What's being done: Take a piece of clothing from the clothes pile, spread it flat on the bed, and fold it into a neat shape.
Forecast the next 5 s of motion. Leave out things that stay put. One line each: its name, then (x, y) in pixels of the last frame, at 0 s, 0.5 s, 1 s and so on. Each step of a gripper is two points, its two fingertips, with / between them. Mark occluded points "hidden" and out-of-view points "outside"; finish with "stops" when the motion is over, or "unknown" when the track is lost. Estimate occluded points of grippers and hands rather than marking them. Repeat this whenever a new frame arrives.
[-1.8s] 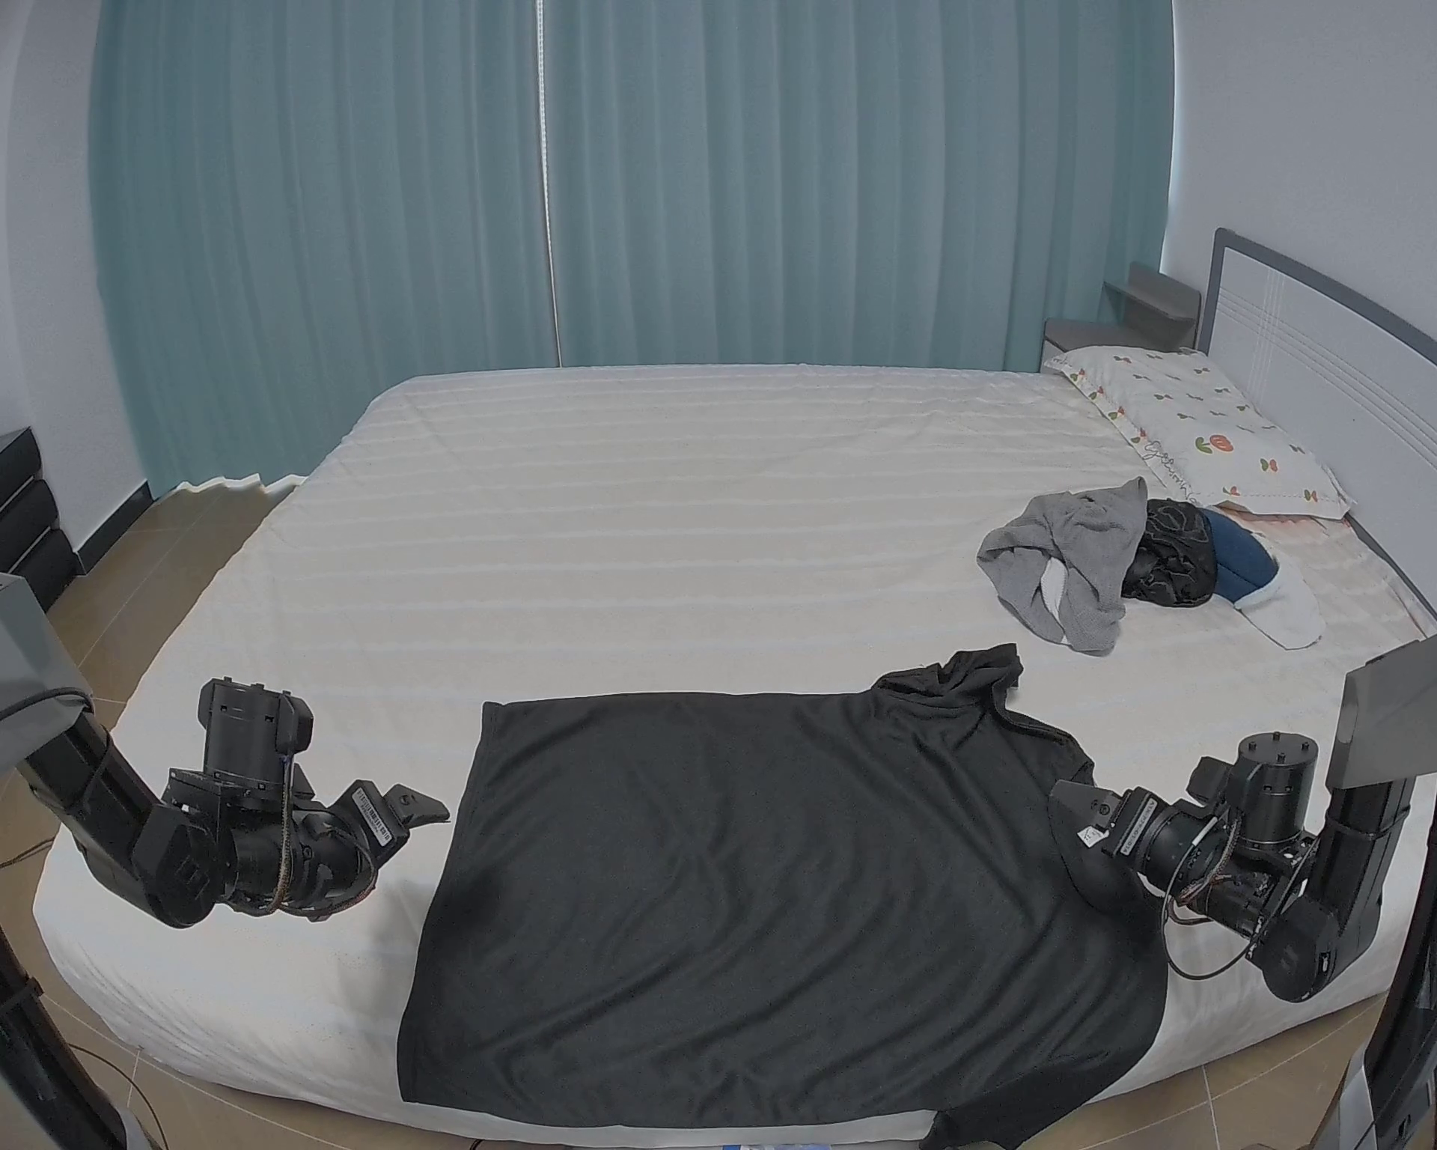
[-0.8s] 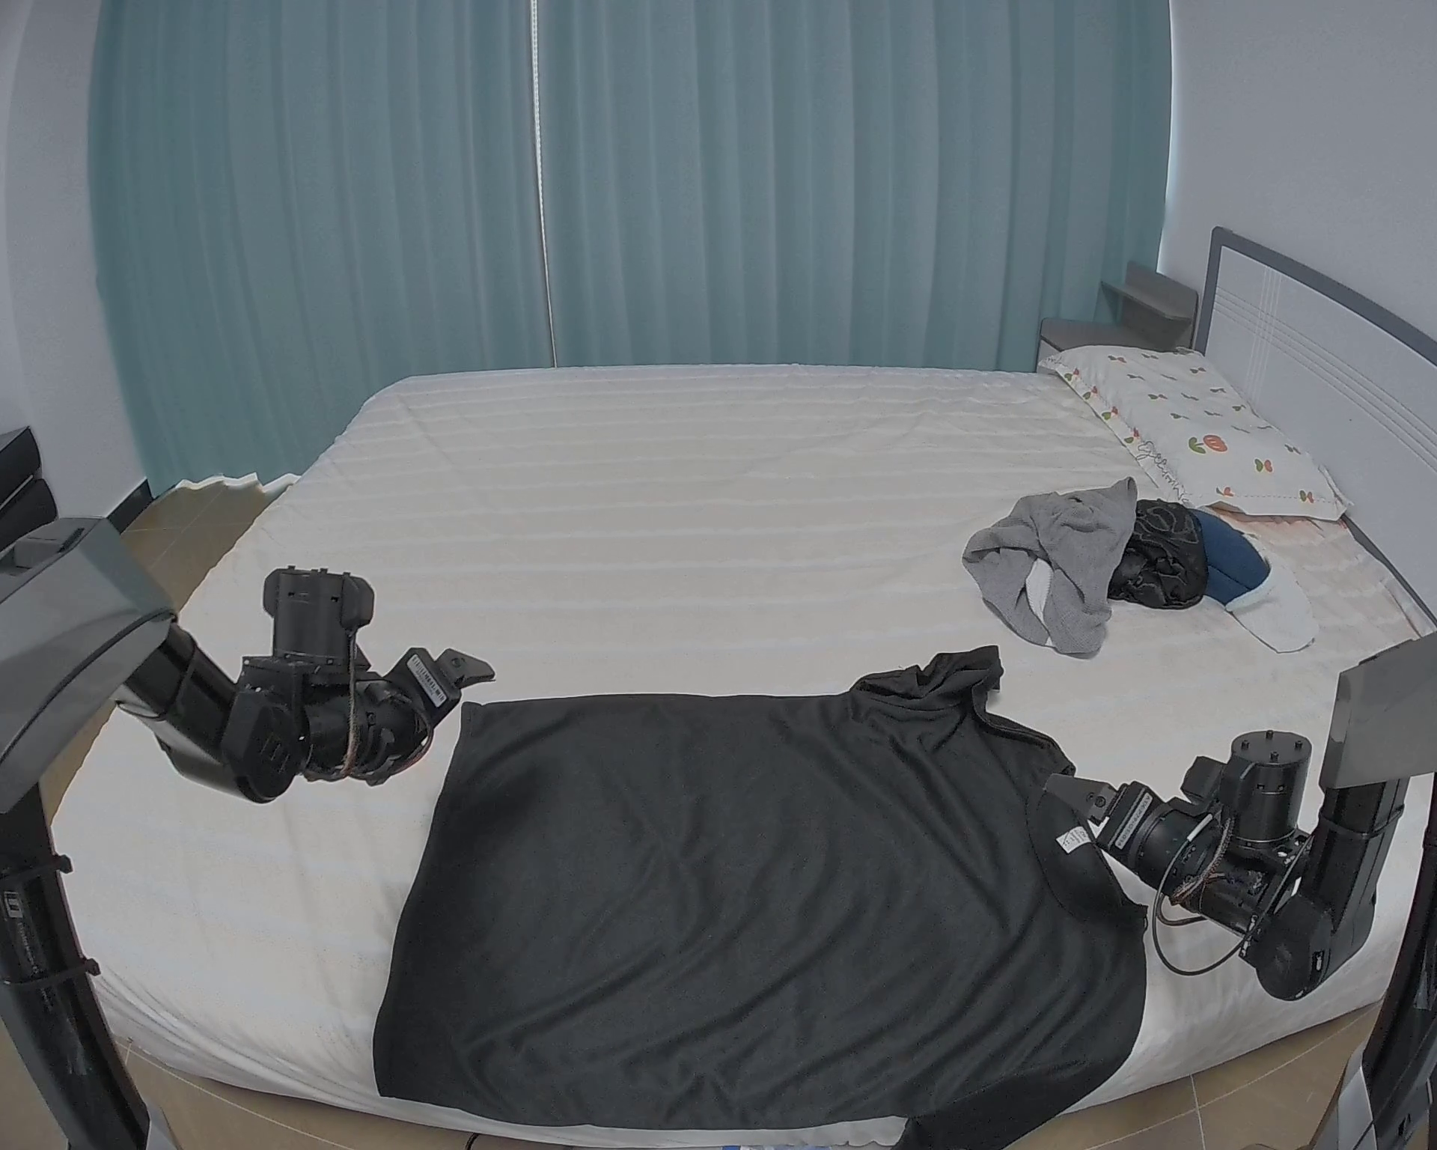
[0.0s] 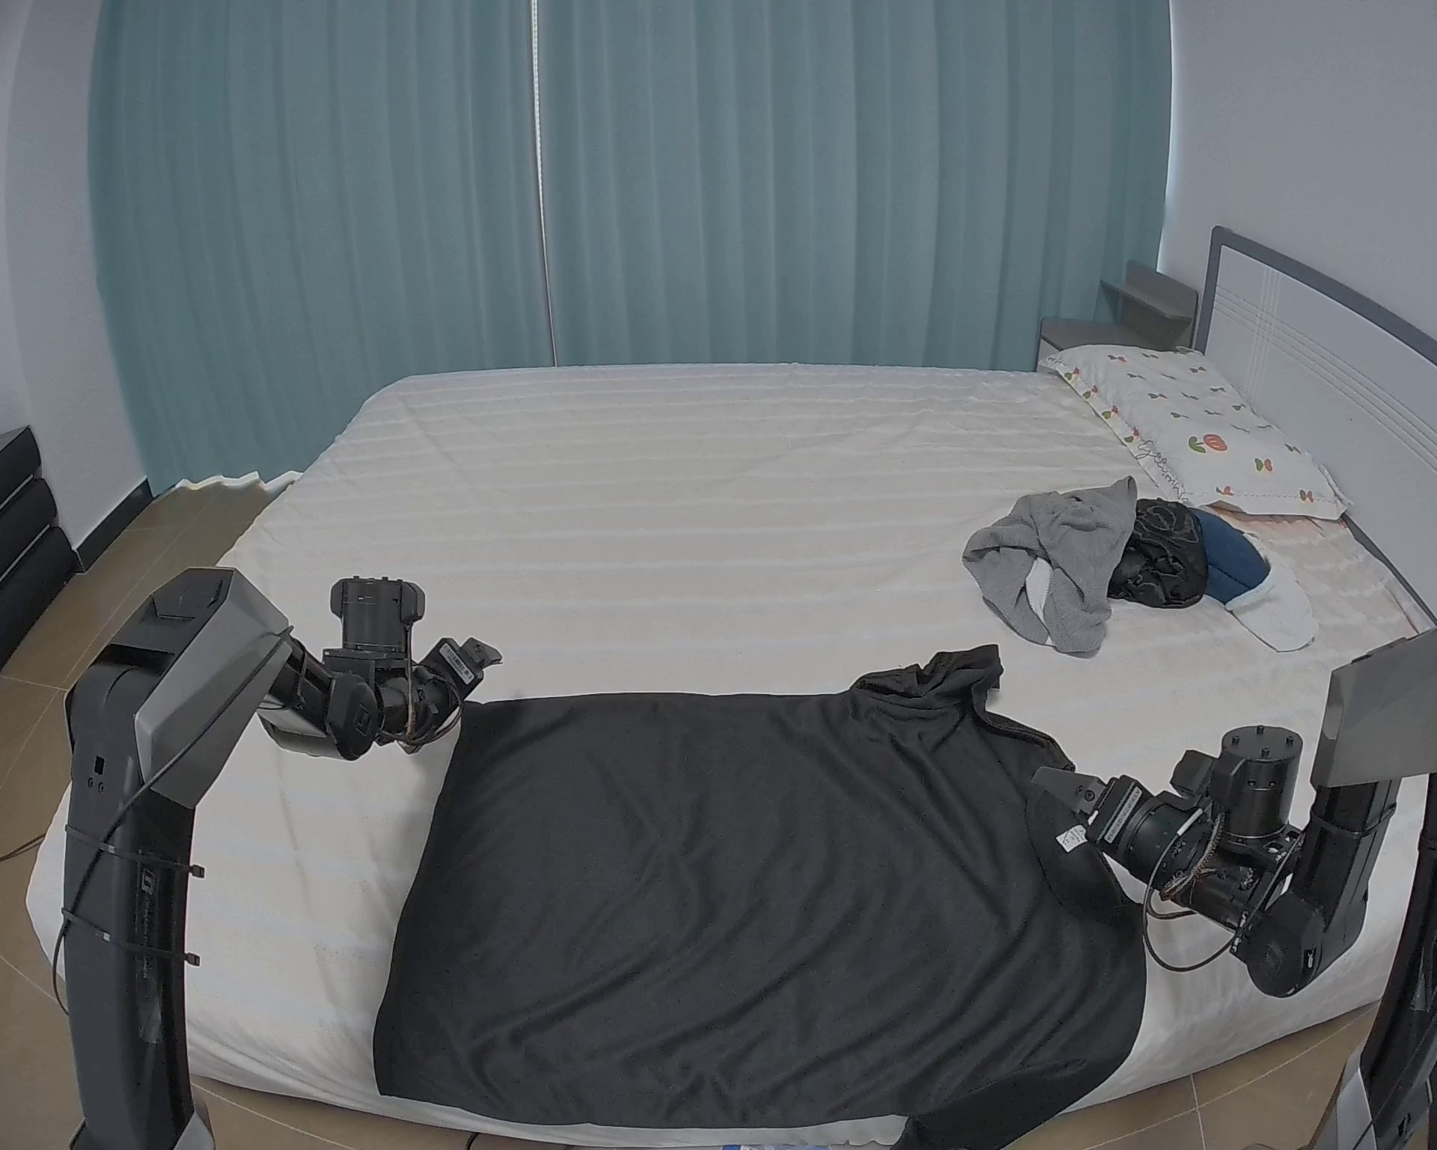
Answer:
black T-shirt: (768, 919) (766, 917) (764, 915) (762, 912) (761, 910) (768, 868) (772, 851) (774, 862) stops
robot's left gripper: (443, 723)/(500, 663) (476, 705)/(480, 701) (459, 687)/(462, 684) (443, 673)/(446, 669) (443, 675)/(445, 671) (438, 639)/(440, 635) (442, 640)/(444, 636) (438, 668)/(470, 611) (434, 677)/(472, 608) stops
robot's right gripper: (1044, 762)/(1100, 808) (1016, 716)/(1076, 766) (984, 642)/(1047, 696) (959, 633)/(1021, 684) (974, 654)/(978, 656) (1005, 561)/(1008, 563) (1006, 571)/(1009, 573) (978, 581)/(1034, 624) (980, 611)/(1035, 653) (1002, 642)/(1015, 650) (1051, 621)/(1054, 623)

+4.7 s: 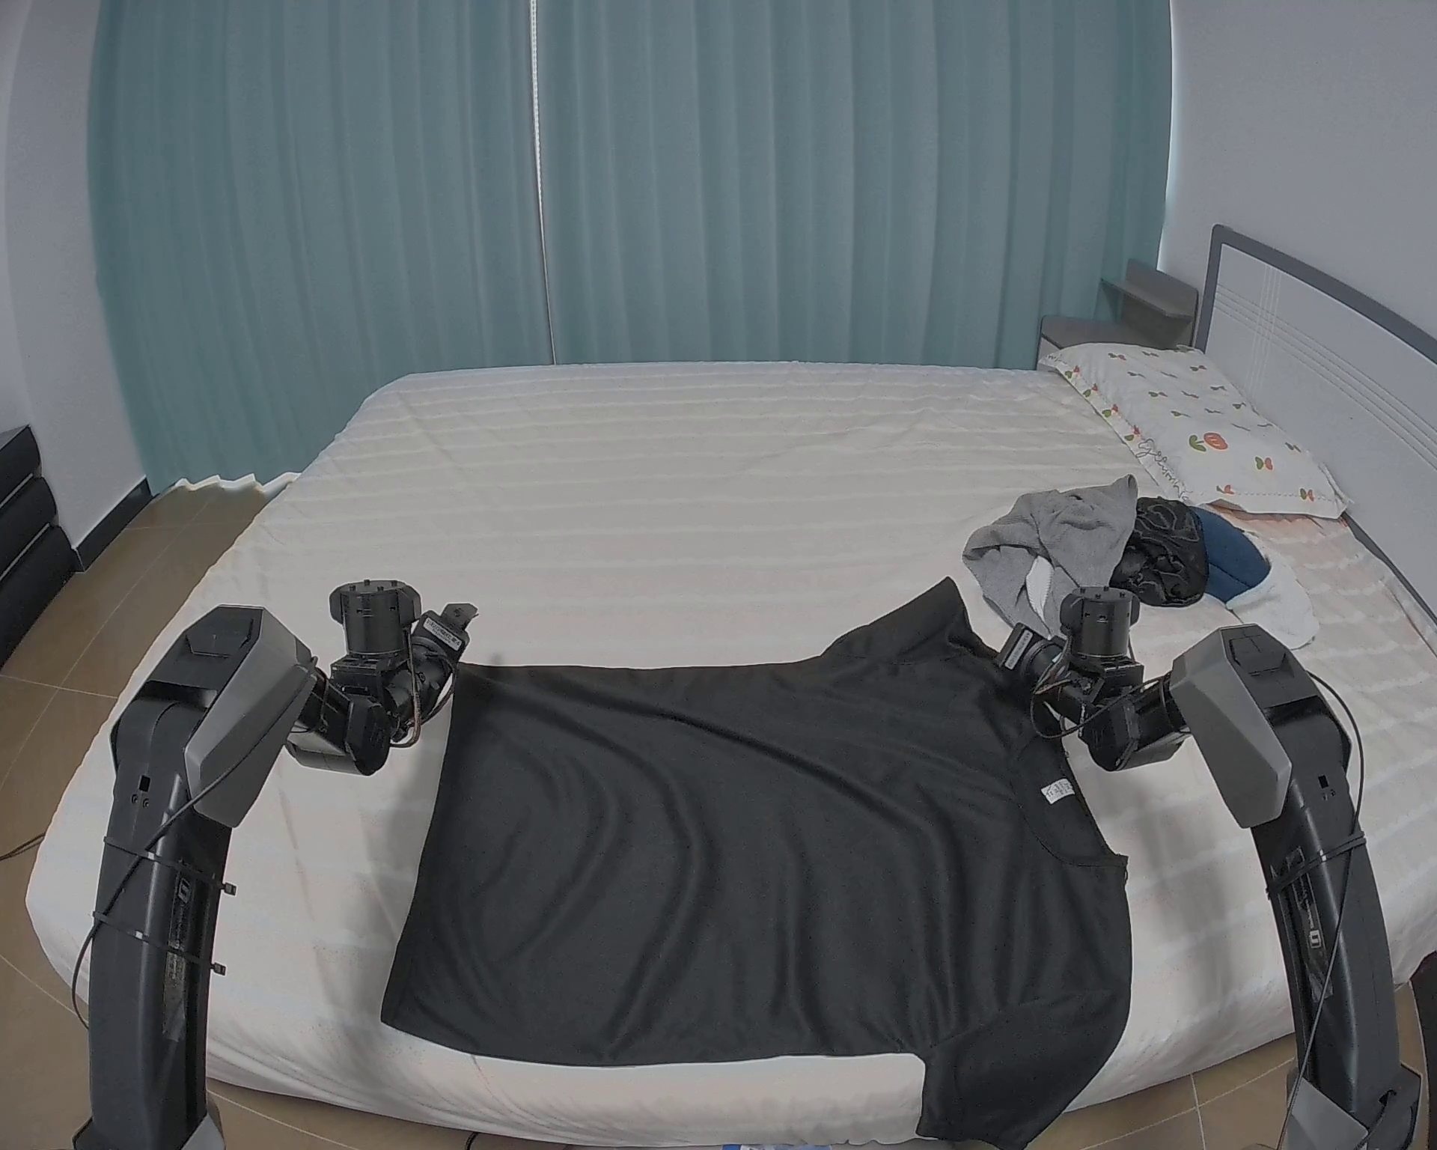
black T-shirt: (775, 865) (775, 865) (775, 864) (776, 863) (777, 863) (781, 858) (788, 858) (788, 858) (791, 835) (794, 811) (793, 786)
robot's left gripper: (432, 684)/(470, 615) (429, 685)/(468, 616) (425, 687)/(464, 618) (426, 688)/(465, 618) (426, 689)/(465, 619) (425, 692)/(464, 623) (423, 691)/(462, 621) (420, 693)/(461, 622) (422, 721)/(467, 647) (429, 823)/(485, 749) (445, 842)/(499, 762)
robot's right gripper: (1026, 633)/(1029, 635) (1031, 614)/(1056, 633) (976, 634)/(1036, 663) (972, 641)/(1027, 666) (1010, 647)/(1013, 649) (1044, 631)/(1047, 632) (1042, 631)/(1046, 633) (1016, 632)/(1074, 669) (1039, 705)/(1094, 754) (1079, 765)/(1124, 825) (1077, 796)/(1119, 859)

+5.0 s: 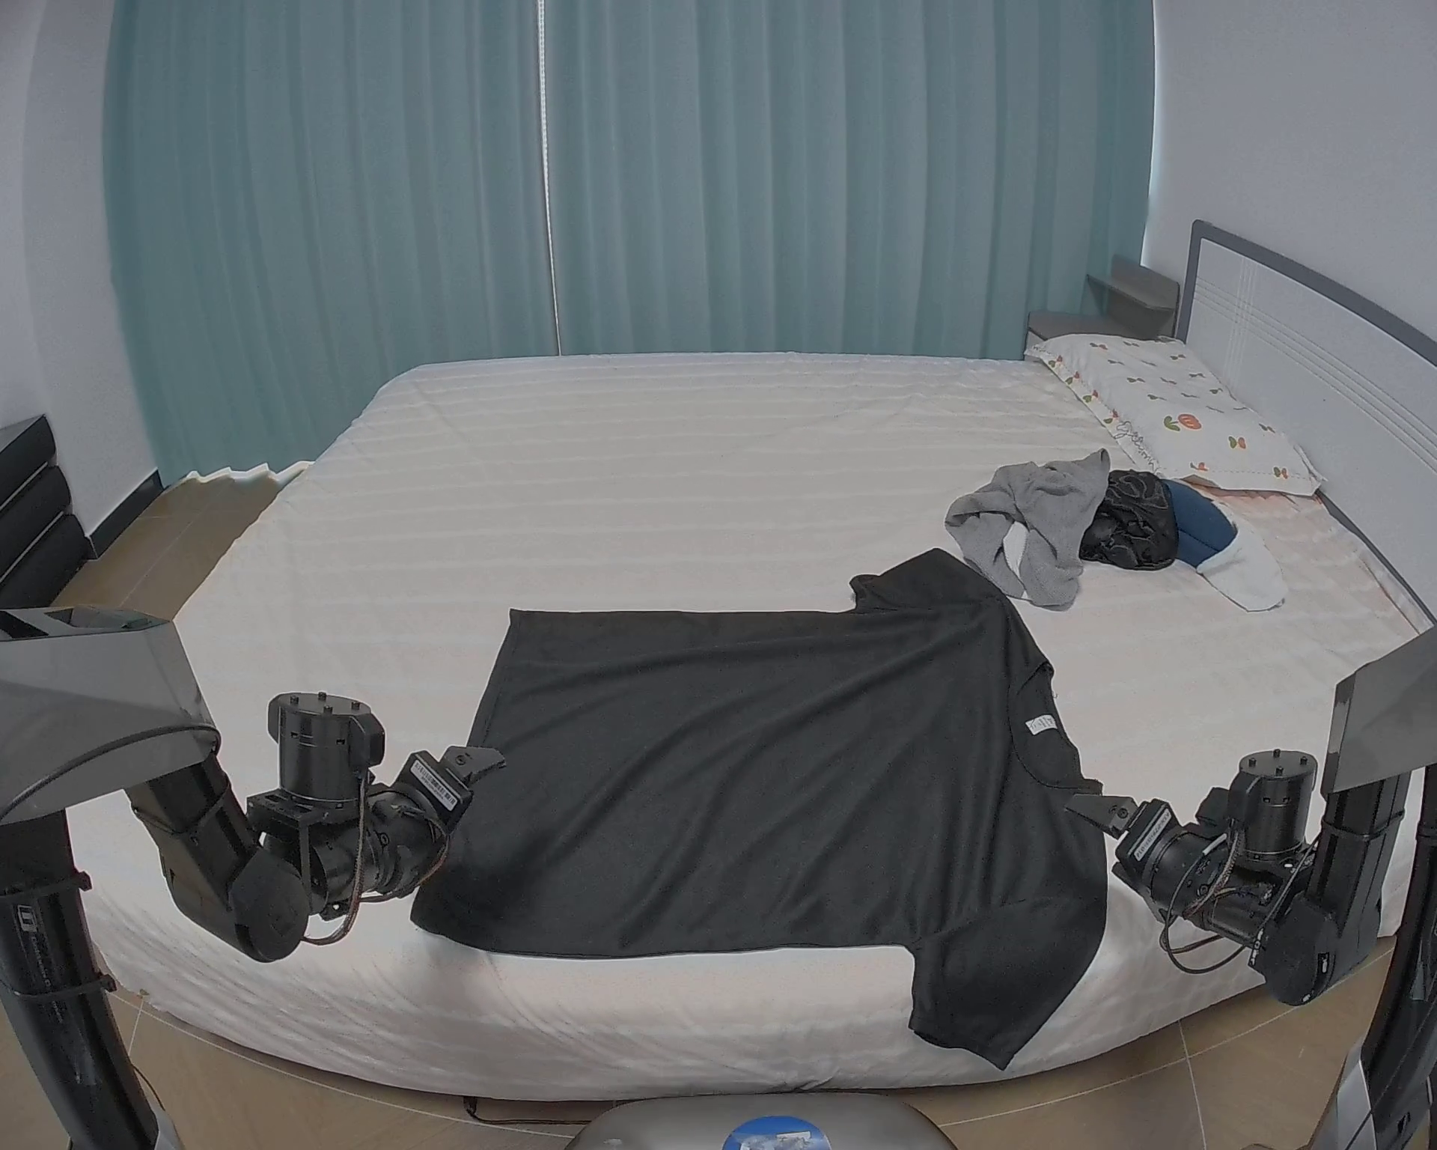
black T-shirt: (793, 786) (752, 786) (725, 797) (725, 797) (725, 797) (725, 797) (729, 797) (735, 797) (738, 795) (737, 791) (732, 782)
robot's left gripper: (445, 842)/(499, 762) (441, 850)/(496, 769) (379, 913)/(445, 847) (327, 942)/(394, 885) (362, 924)/(383, 906) (367, 924)/(370, 921) (366, 928)/(370, 925) (362, 937)/(366, 934) (359, 960)/(363, 958) (361, 919)/(365, 916) (366, 910)/(370, 907)
robot's right gripper: (1077, 796)/(1119, 859) (1076, 810)/(1122, 869) (1070, 827)/(1119, 883) (1065, 840)/(1115, 895) (1040, 857)/(1092, 908) (997, 871)/(1056, 914) (1021, 885)/(1030, 892) (1068, 889)/(1071, 891) (1095, 878)/(1098, 880) (1072, 813)/(1075, 815) (1025, 779)/(1076, 812)

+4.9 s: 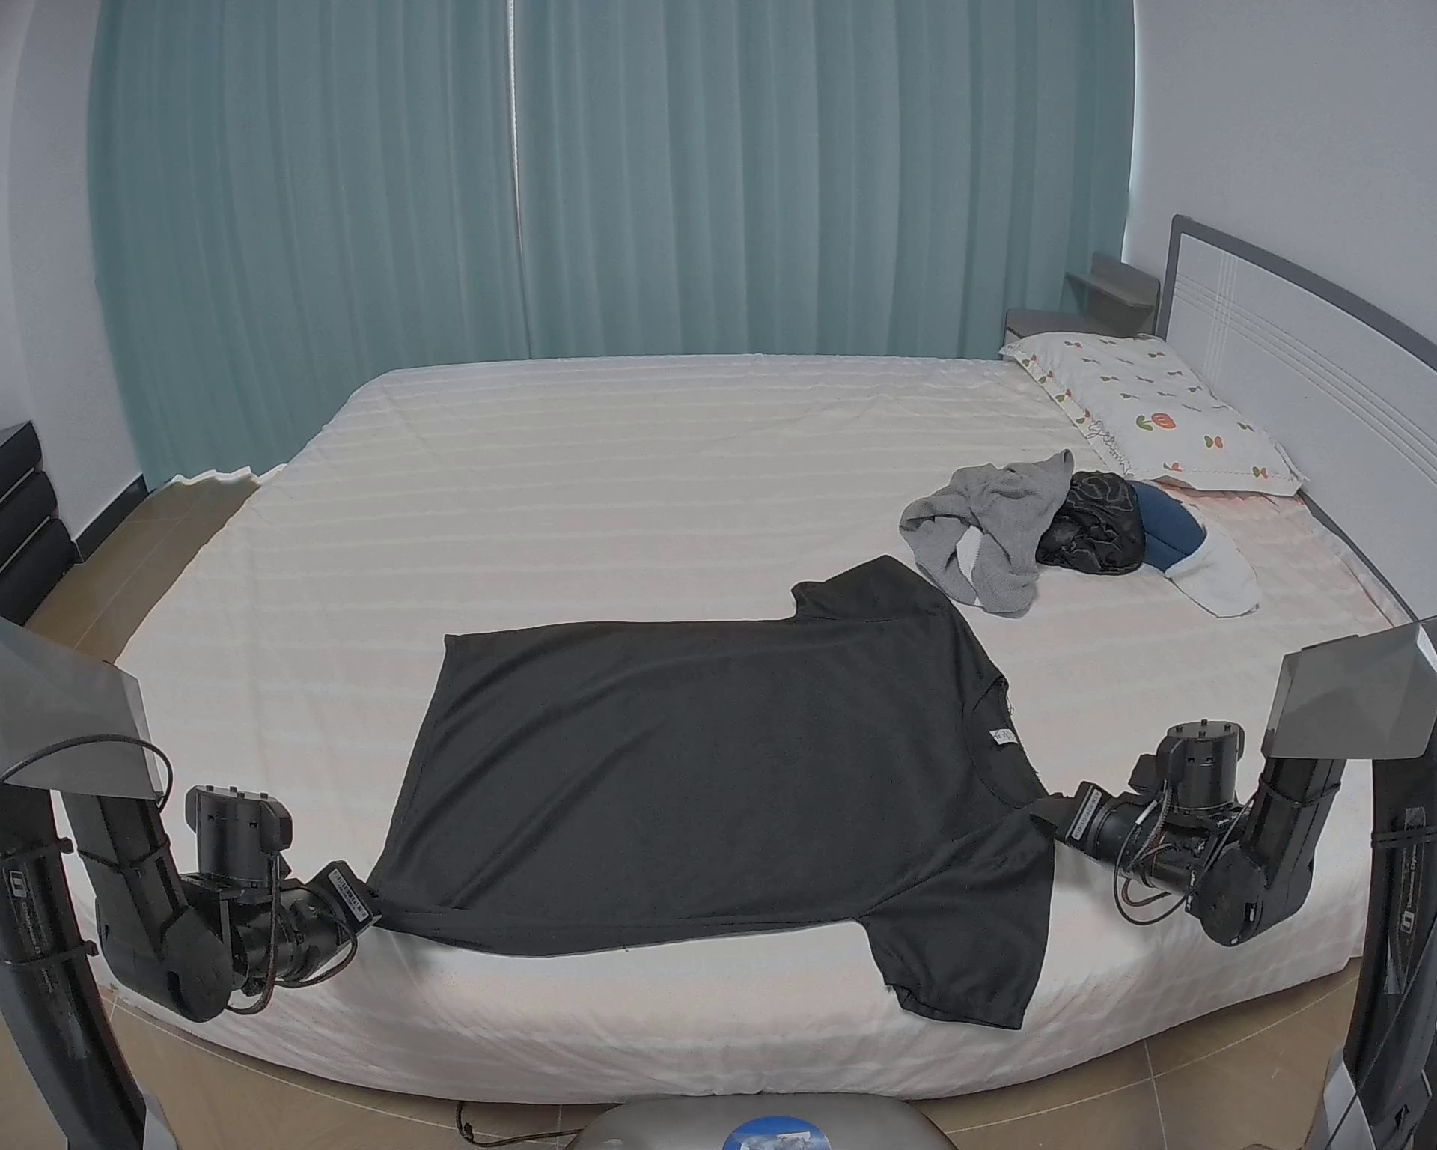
black T-shirt: (732, 782) (732, 782) (732, 782) (732, 782) (732, 782) (732, 782) (741, 800) (736, 819) (732, 839) (727, 858) (731, 851)
robot's left gripper: (366, 910)/(370, 907) (365, 912)/(369, 908) (363, 913)/(367, 910) (364, 913)/(367, 910) (363, 913)/(367, 909) (361, 913)/(365, 910) (352, 923)/(357, 921) (347, 958)/(352, 956) (344, 983)/(349, 982) (335, 1019)/(340, 1019) (325, 1046)/(331, 1046)
robot's right gripper: (1036, 791)/(1066, 810) (1024, 826)/(1082, 863) (998, 898)/(1058, 926) (993, 907)/(1053, 935) (988, 896)/(1040, 921) (1040, 928)/(1043, 929) (1078, 951)/(1082, 952) (1087, 995)/(1091, 996) (1106, 1015)/(1110, 1016) (1121, 1027)/(1125, 1028) (1133, 1051)/(1137, 1051)

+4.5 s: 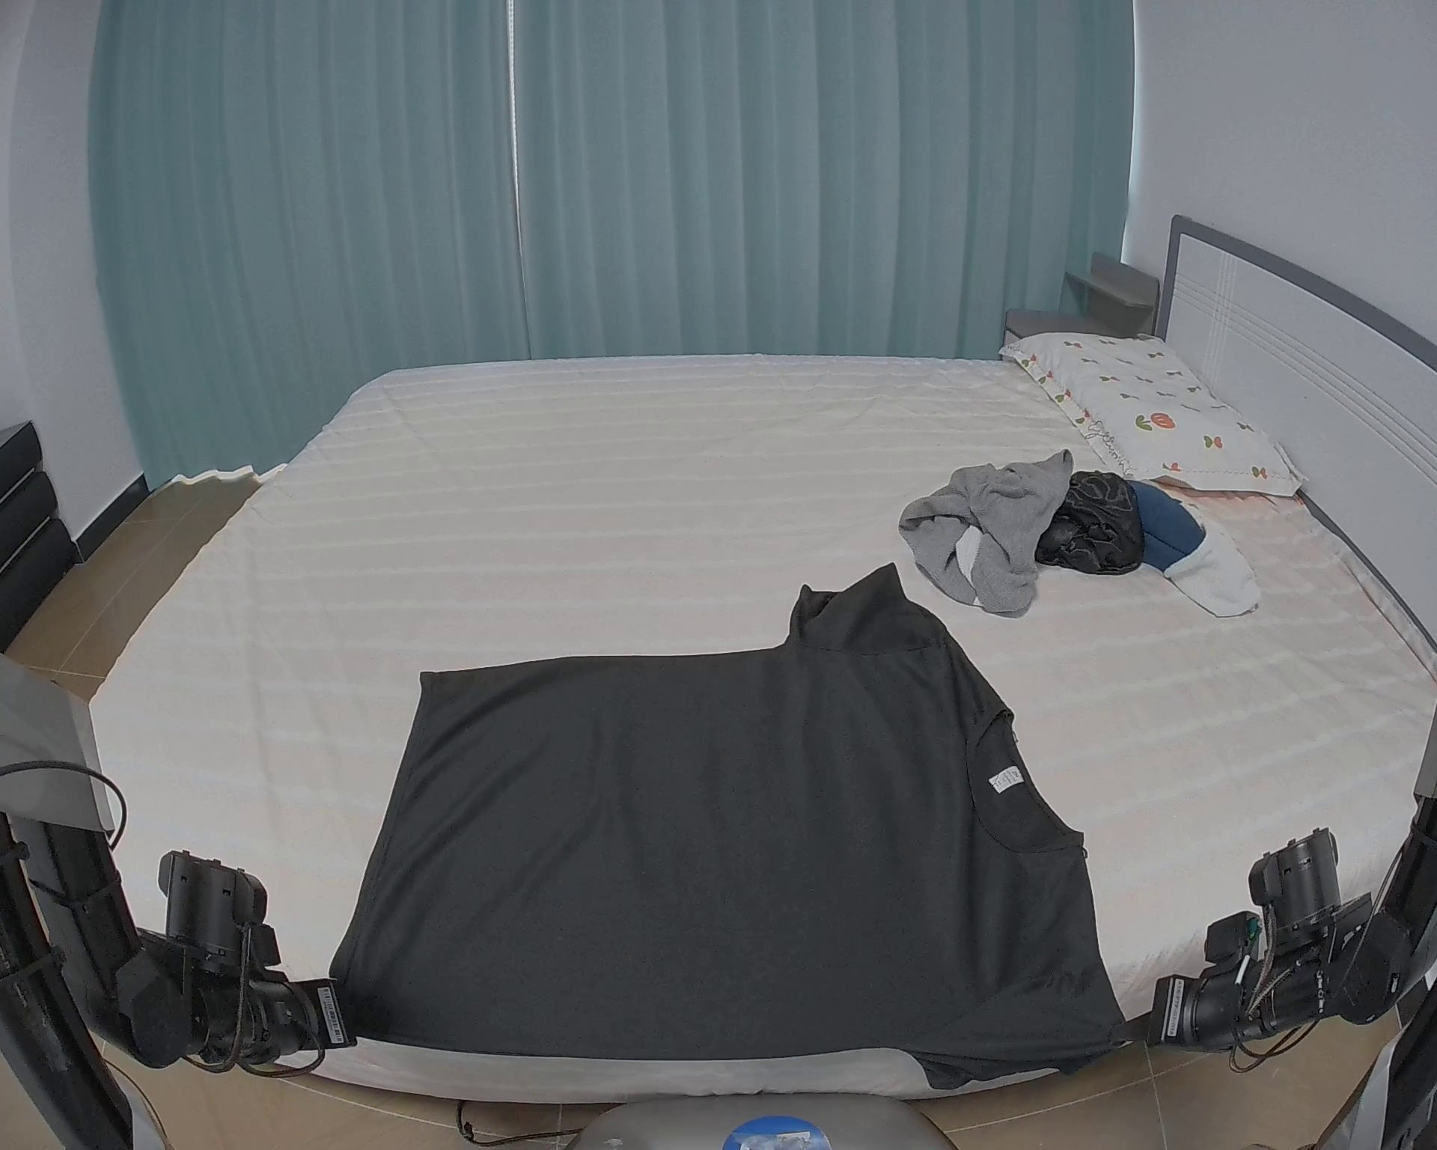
black T-shirt: (727, 858) (731, 851) (735, 843) (734, 828) stops
robot's left gripper: (335, 1019)/(340, 1019) (325, 1046)/(331, 1046) (321, 985)/(326, 984) (320, 888)/(325, 886) (332, 874)/(337, 872) (356, 856)/(360, 854) (372, 854)/(376, 851) (350, 872)/(415, 837) (337, 860)/(406, 804) (344, 858)/(400, 790) (351, 851)/(400, 774)
robot's right gripper: (1121, 1027)/(1125, 1028) (1133, 1051)/(1137, 1051) (1147, 993)/(1150, 993) (1142, 879)/(1146, 880) (1125, 846)/(1129, 847) (1085, 819)/(1089, 820) (1064, 808)/(1068, 809) (1027, 800)/(1087, 824) (1021, 768)/(1082, 830) (1003, 798)/(1056, 879) (1036, 762)/(1072, 848)

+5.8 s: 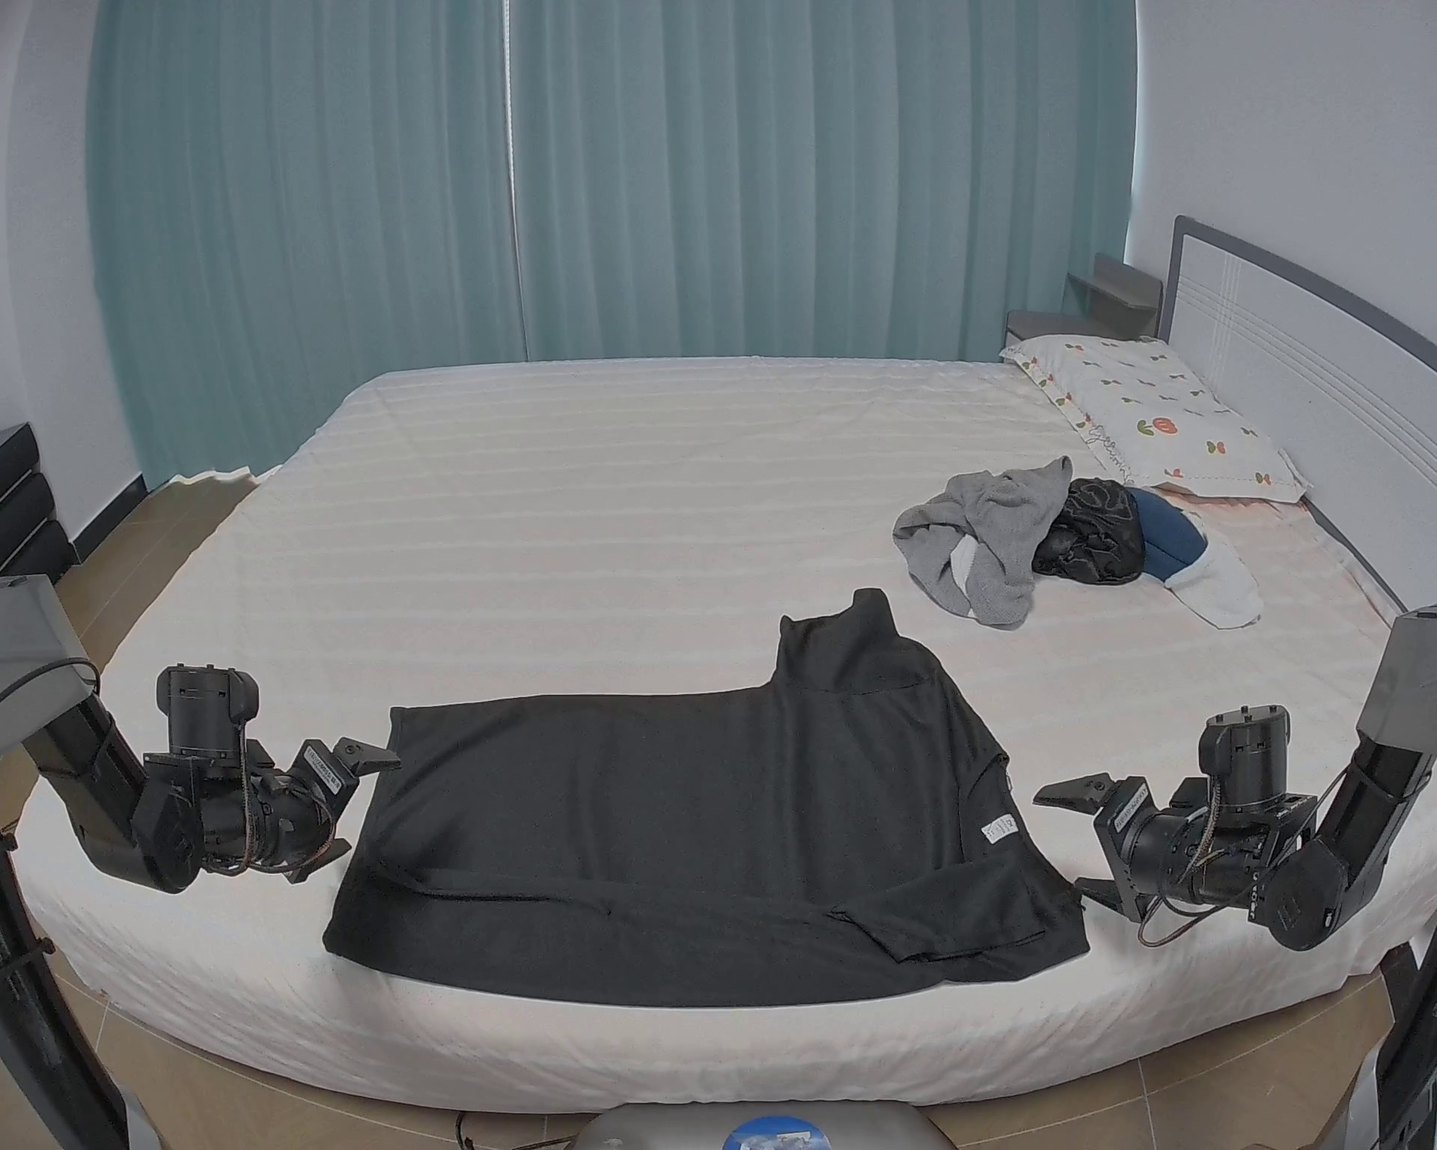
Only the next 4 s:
robot's left gripper: (347, 843)/(394, 763) (337, 890)/(407, 835) (343, 888)/(417, 839) (368, 872)/(372, 869) (351, 842)/(354, 839) (378, 837)/(382, 833) (434, 910)/(438, 908) (424, 892)/(429, 890) (384, 836)/(388, 833)
robot's right gripper: (1043, 787)/(1080, 871) (1043, 788)/(1080, 872) (1042, 789)/(1081, 872) (1038, 789)/(1084, 863) (1017, 809)/(1079, 857) (1011, 803)/(1074, 849) stops

